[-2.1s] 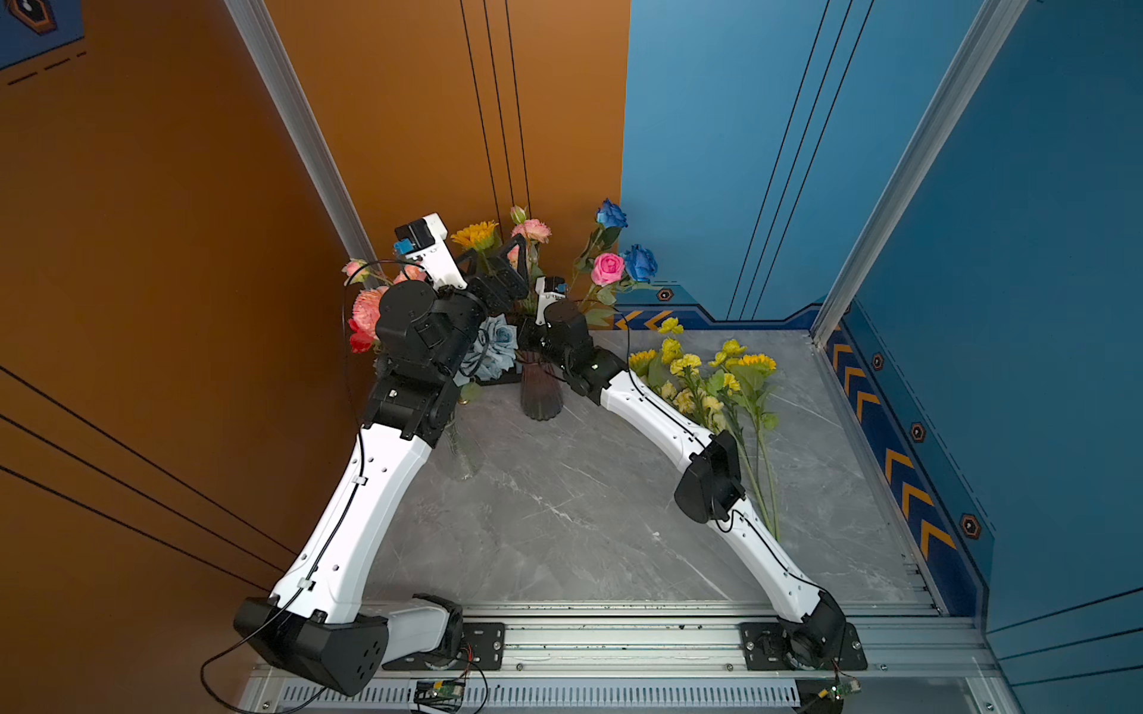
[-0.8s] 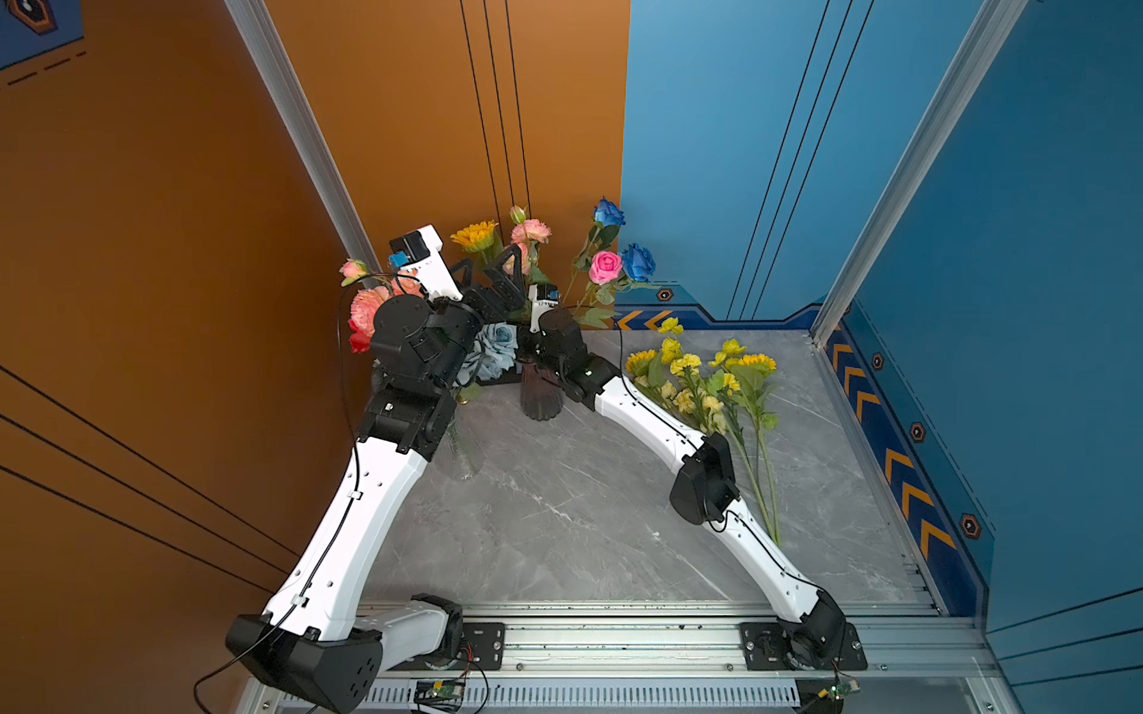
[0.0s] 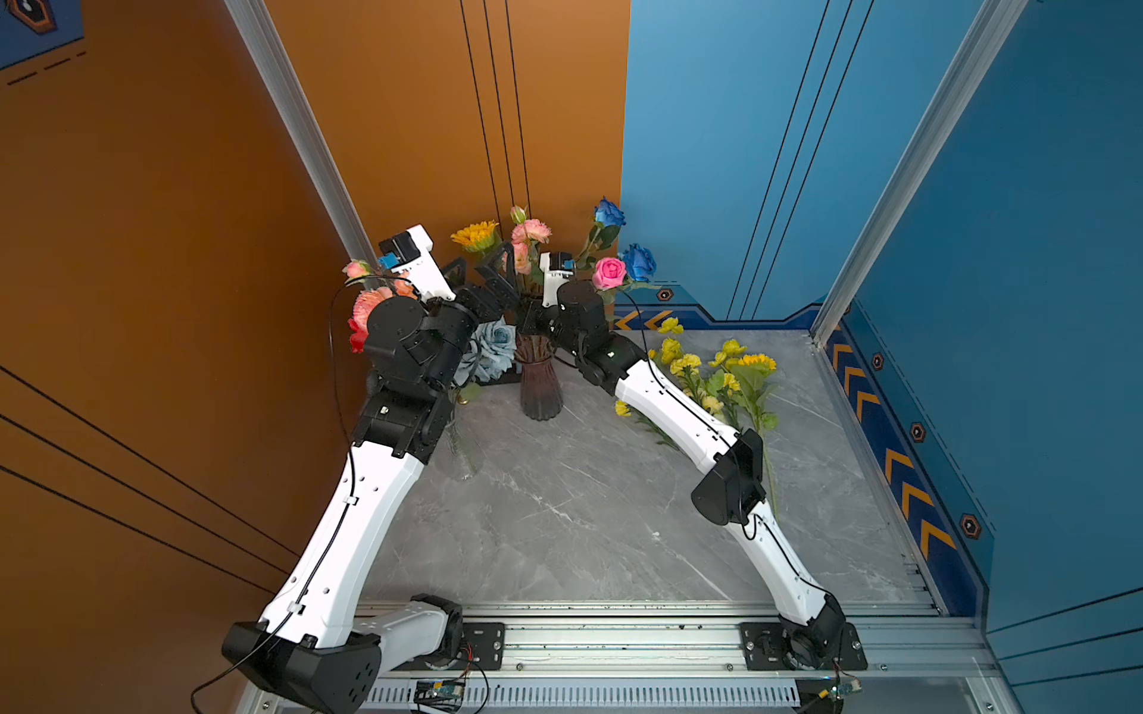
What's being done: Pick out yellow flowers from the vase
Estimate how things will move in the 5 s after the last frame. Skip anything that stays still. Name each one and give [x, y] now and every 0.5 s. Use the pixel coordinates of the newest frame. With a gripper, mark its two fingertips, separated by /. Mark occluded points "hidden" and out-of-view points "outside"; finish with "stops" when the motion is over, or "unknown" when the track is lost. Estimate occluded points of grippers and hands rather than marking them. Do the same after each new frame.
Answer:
robot's left gripper: [463, 259]/[509, 245] [467, 239]/[506, 207] [492, 257]/[533, 226] [493, 283]/[538, 269] [494, 294]/[529, 286] [479, 291]/[511, 281] [482, 289]/[506, 281] [479, 285]/[505, 276] [481, 284]/[503, 276] [482, 282]/[500, 277] [491, 279]/[494, 278]
robot's right gripper: [512, 295]/[515, 295] [501, 296]/[533, 297] [534, 292]/[575, 294] [563, 315]/[604, 316] [580, 336]/[619, 337] [593, 343]/[630, 345] [604, 338]/[640, 344] [608, 335]/[644, 342] [613, 336]/[648, 344] [620, 335]/[654, 344] [622, 335]/[656, 344]

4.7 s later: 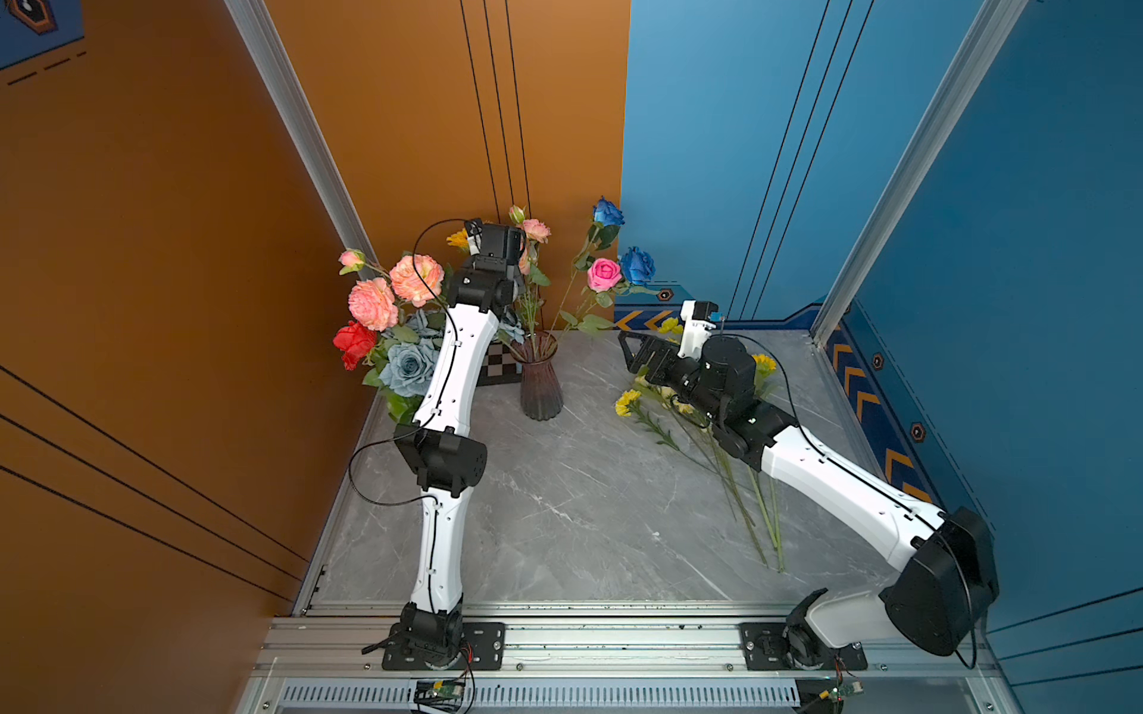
yellow sunflower: [491, 277] [498, 267] [502, 230] [497, 197] [494, 167] [502, 154] [539, 152] [625, 196] [650, 202] [704, 217] [736, 294]
robot's left gripper: [487, 280]/[494, 278] [495, 275]/[498, 274] [491, 241]/[495, 240] [515, 209]/[519, 208] [505, 178]/[509, 176] [513, 150]/[517, 149] [545, 135]/[548, 134] [634, 195]/[636, 194] [648, 207]/[651, 206] [645, 239]/[691, 242] [633, 291]/[681, 318]
robot's right gripper: [622, 334]/[655, 344] [621, 335]/[655, 345] [613, 339]/[647, 346] [589, 353]/[626, 343] [598, 323]/[641, 297] [586, 287]/[630, 254] [592, 273]/[637, 240] [647, 240]/[692, 215] [655, 264]/[668, 257] [710, 271]/[713, 271] [737, 344]/[739, 344]

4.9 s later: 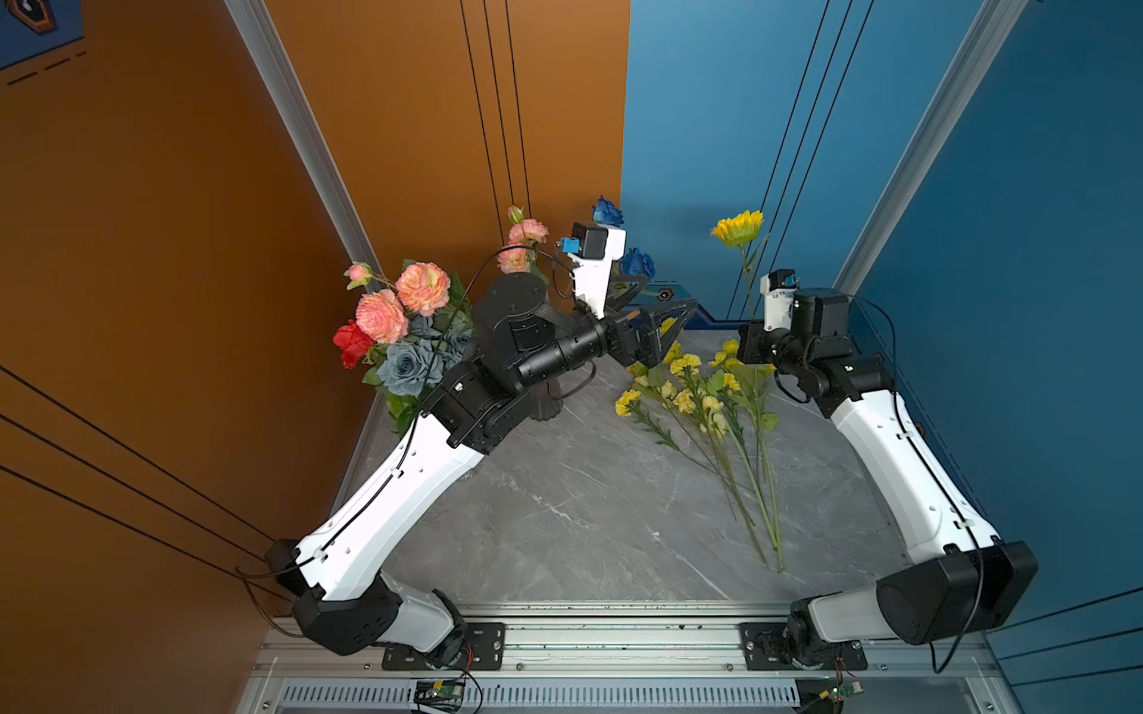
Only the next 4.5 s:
yellow sunflower: [739, 277] [721, 361] [720, 402] [722, 412] stops
robot's left gripper: [647, 279]/[694, 304] [579, 360]/[628, 383] [524, 415]/[575, 427] [471, 422]/[525, 426] [423, 433]/[474, 426] [424, 439]/[469, 430] [431, 435]/[477, 428] stops
robot's right gripper: [740, 329]/[742, 329] [717, 391]/[719, 391] [715, 405]/[723, 405] [707, 394]/[745, 393] [723, 429]/[770, 425] [727, 434]/[773, 432] [738, 427]/[785, 428] stops

